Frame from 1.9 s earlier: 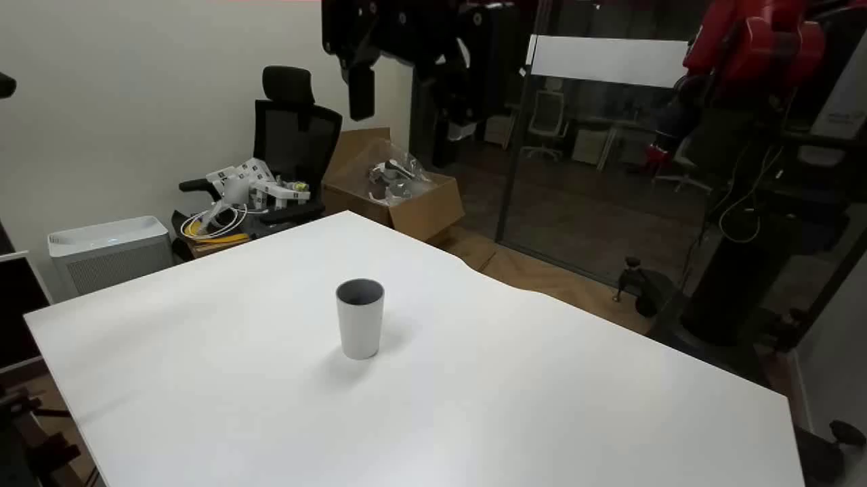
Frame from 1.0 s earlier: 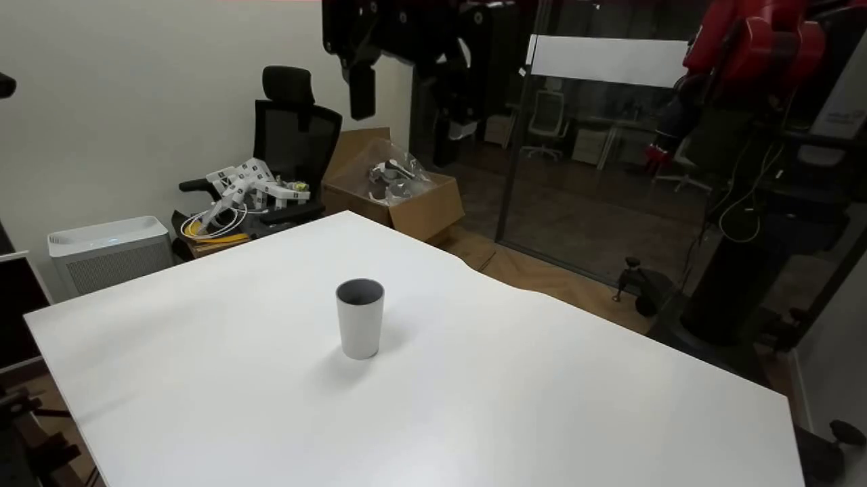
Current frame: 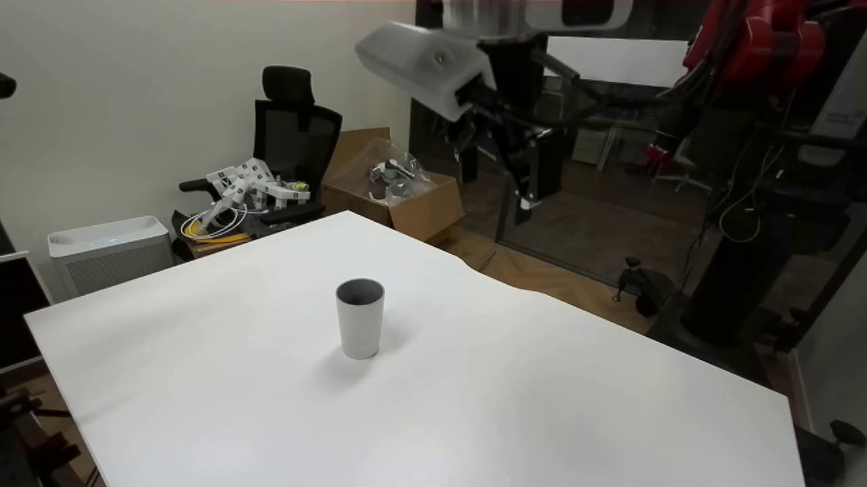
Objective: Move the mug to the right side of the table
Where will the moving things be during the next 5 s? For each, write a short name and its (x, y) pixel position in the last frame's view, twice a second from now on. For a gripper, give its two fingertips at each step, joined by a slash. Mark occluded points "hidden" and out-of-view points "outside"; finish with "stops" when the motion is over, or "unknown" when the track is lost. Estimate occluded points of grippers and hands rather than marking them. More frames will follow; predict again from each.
gripper: (522, 220)/(473, 182) (488, 248)/(446, 217) (453, 260)/(408, 232) (422, 293)/(375, 271) (445, 296)/(394, 288) (433, 291)/(385, 295) (424, 275)/(378, 279) (422, 279)/(376, 283) (400, 289)/(354, 289) (407, 303)/(359, 300) (401, 320)/(371, 318)

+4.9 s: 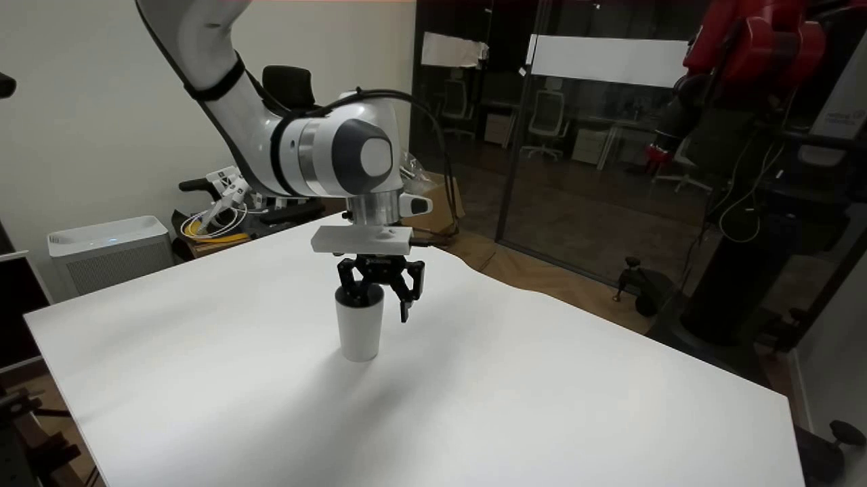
white cup with gray interior: (359, 321) (358, 323) (358, 322) (358, 322) (362, 322) (367, 323) (380, 328) (387, 330) stops
gripper: (404, 318)/(368, 315) (388, 316)/(376, 316) (384, 311)/(378, 312) (385, 311)/(378, 311) (384, 310)/(378, 311) (387, 312)/(381, 312) (411, 311)/(405, 310) (437, 323)/(431, 320) stops

